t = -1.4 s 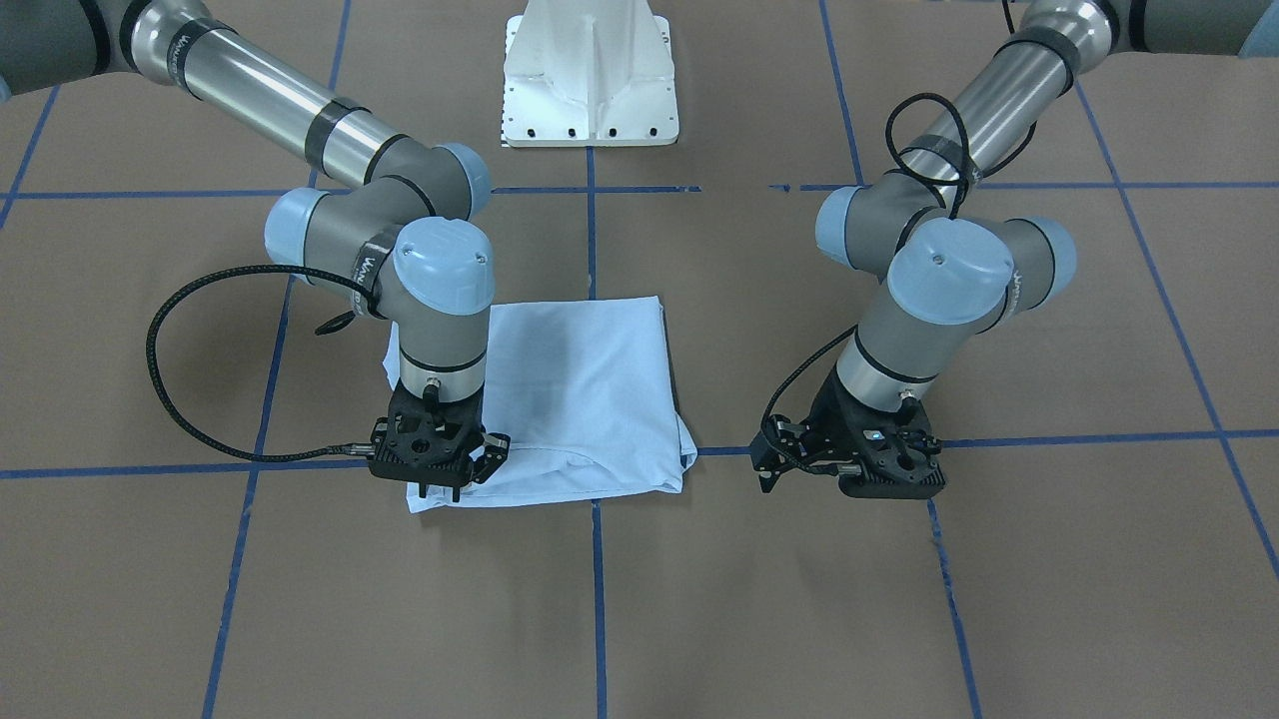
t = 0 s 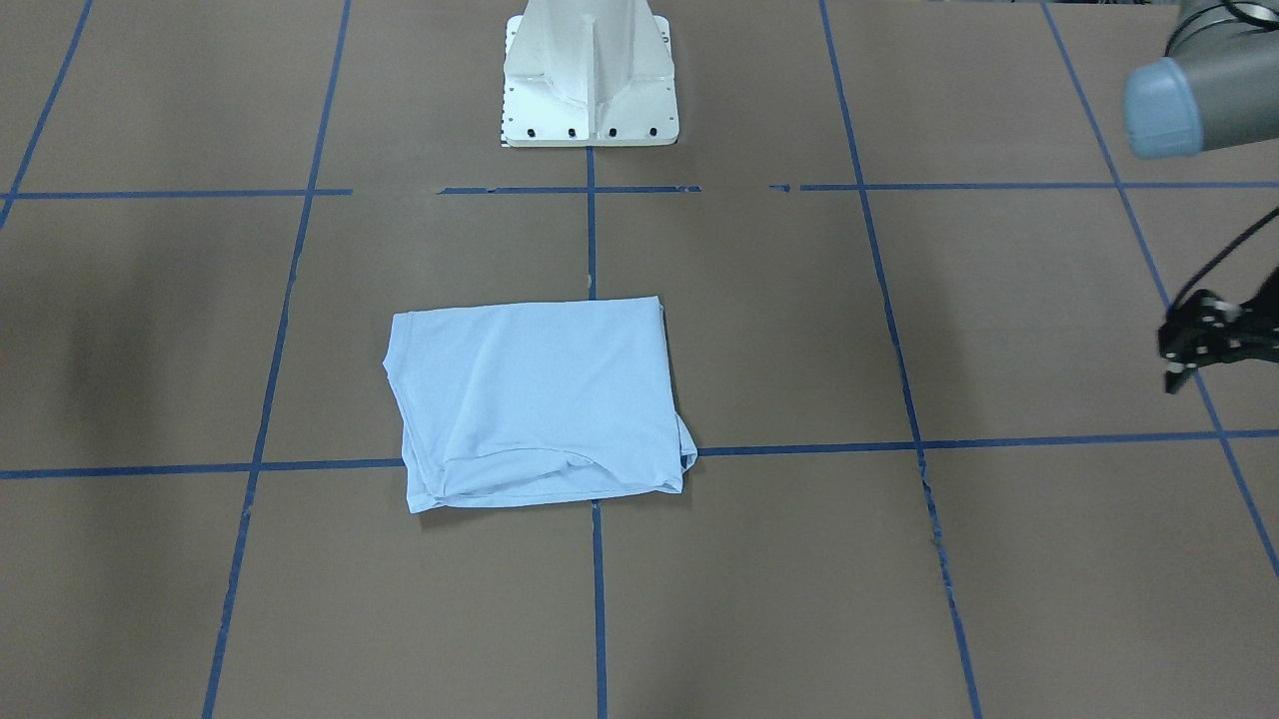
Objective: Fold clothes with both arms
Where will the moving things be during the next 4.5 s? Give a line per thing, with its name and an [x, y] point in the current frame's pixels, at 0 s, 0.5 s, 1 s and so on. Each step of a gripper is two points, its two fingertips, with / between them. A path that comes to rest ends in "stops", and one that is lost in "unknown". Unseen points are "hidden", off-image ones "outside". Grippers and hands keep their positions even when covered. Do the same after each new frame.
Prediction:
robot's left gripper: [1274, 414]/[1162, 387] outside outside outside outside stops

